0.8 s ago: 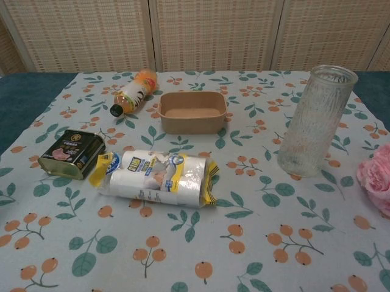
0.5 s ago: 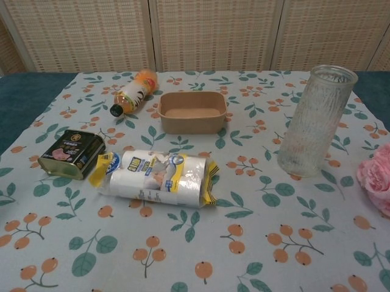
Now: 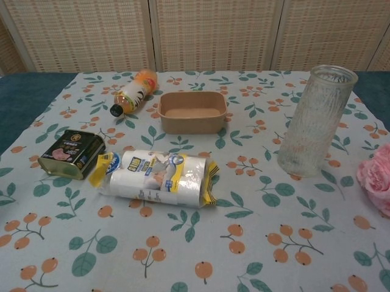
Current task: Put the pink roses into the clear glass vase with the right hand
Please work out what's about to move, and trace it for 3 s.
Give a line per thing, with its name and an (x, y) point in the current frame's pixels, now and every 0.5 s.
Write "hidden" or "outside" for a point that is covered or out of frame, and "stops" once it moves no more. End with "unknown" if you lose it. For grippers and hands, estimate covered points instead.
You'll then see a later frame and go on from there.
pink rose bouquet: (377, 179) (378, 187) (383, 129) (382, 33) (368, 21) (363, 33) (348, 40)

